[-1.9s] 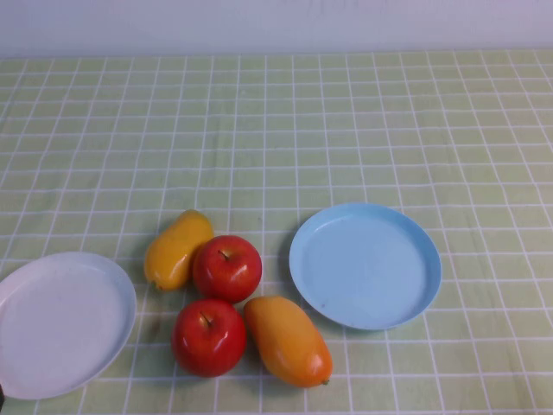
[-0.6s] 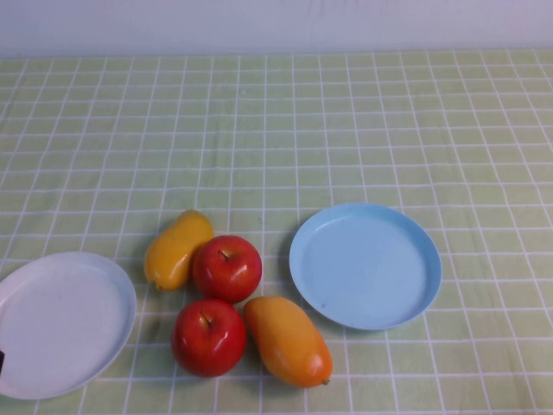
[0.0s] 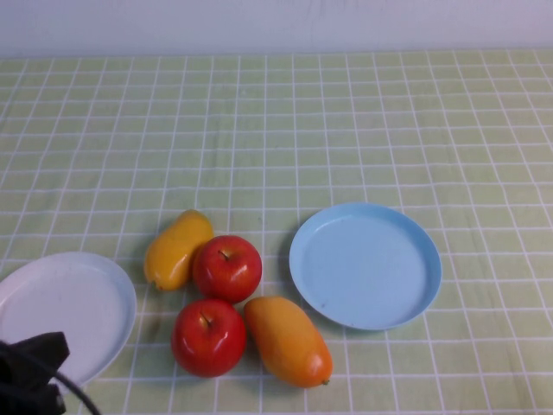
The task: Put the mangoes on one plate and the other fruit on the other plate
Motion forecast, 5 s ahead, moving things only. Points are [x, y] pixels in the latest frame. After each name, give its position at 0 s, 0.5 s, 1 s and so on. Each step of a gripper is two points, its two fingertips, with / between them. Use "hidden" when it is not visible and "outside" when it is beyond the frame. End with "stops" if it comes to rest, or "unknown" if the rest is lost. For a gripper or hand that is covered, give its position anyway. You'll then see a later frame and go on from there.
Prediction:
red apple: [208, 337] [208, 337] [208, 337] [208, 337] [208, 337] [206, 338] [204, 338] [168, 338] [92, 327] [15, 316] [16, 308]
robot's left gripper: [51, 347]/[51, 347] [98, 293]/[98, 293] [198, 328]/[198, 328] [175, 310]/[231, 335] [182, 303]/[239, 326] [182, 305]/[238, 324] [183, 312]/[239, 331] [145, 303]/[204, 325] outside/[41, 299] outside/[44, 299] outside/[45, 293]

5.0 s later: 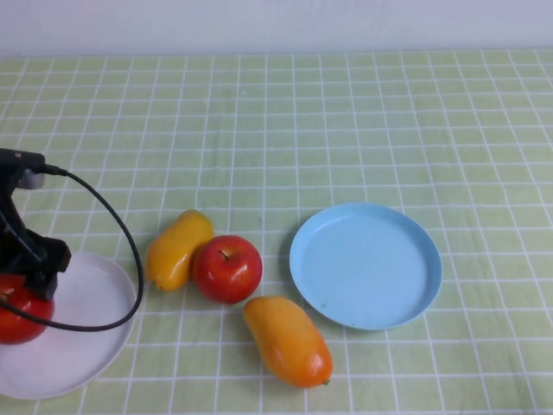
red apple: [16, 308] [29, 279] [35, 272] [40, 268] [37, 269] stops
red apple: [227, 269] [227, 269] [227, 269] [227, 269] [227, 269] [227, 268] [227, 268] [199, 239] [109, 301] [88, 323] [88, 326]
robot's left gripper: outside/[45, 293] outside/[49, 260] outside/[56, 260] [177, 229]/[234, 249] [213, 244]/[264, 267] [210, 241]/[258, 267] [213, 244]/[259, 269] [194, 220]/[237, 245] [84, 279]/[135, 303] [50, 279]/[108, 306] [37, 271]/[102, 296]

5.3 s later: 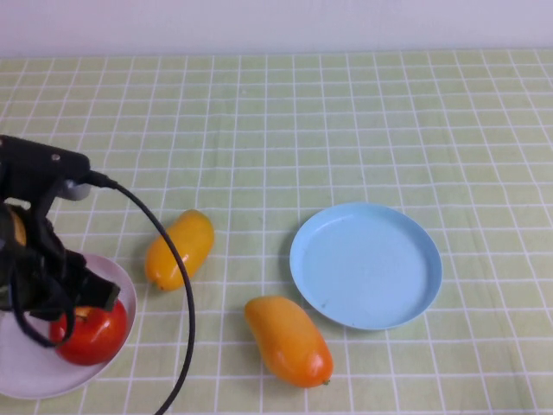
robot's left gripper: [46, 289]/[69, 295] [35, 324]/[36, 324] outside outside outside outside stops
robot's right gripper: outside outside outside outside outside outside outside outside outside [370, 285]/[370, 285] [251, 340]/[302, 304]

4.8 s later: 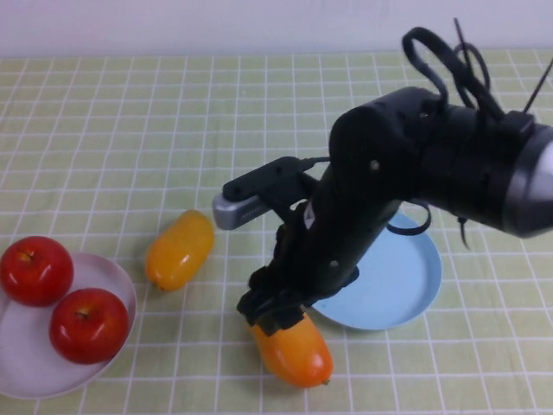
orange mango: [288, 341] [288, 341] [312, 297] [336, 253] [352, 253] [351, 258] [350, 258] [354, 255] [347, 258] stops
yellow mango: [179, 250] [179, 250] [179, 250] [179, 250] [179, 250] [179, 250] [179, 250] [179, 250] [199, 253] [232, 226] [296, 196]
robot's right gripper: [268, 321]/[299, 300] [259, 354]/[310, 318] [261, 357]/[303, 327] [278, 272]/[325, 252] [324, 259]/[371, 247] [311, 235]/[368, 222] [169, 207]/[228, 215] [154, 223]/[209, 230] [176, 257]/[220, 255] [167, 225]/[211, 217] [267, 203]/[313, 183]

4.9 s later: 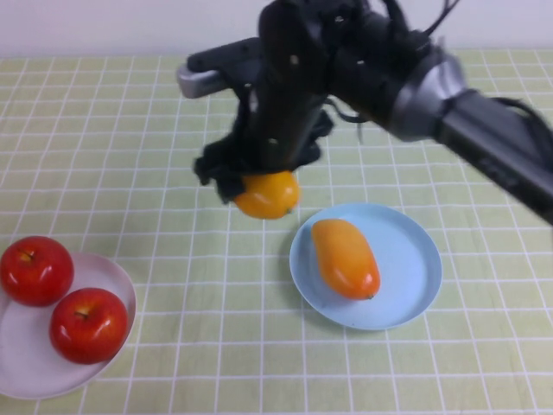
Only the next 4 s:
yellow mango: [265, 188] [420, 229] [422, 255] [411, 265] stops
robot's right gripper: [227, 191]/[272, 173] [385, 234]/[435, 224] [386, 261]/[437, 253] [387, 242]/[437, 235] [515, 213]/[516, 213] outside outside outside outside

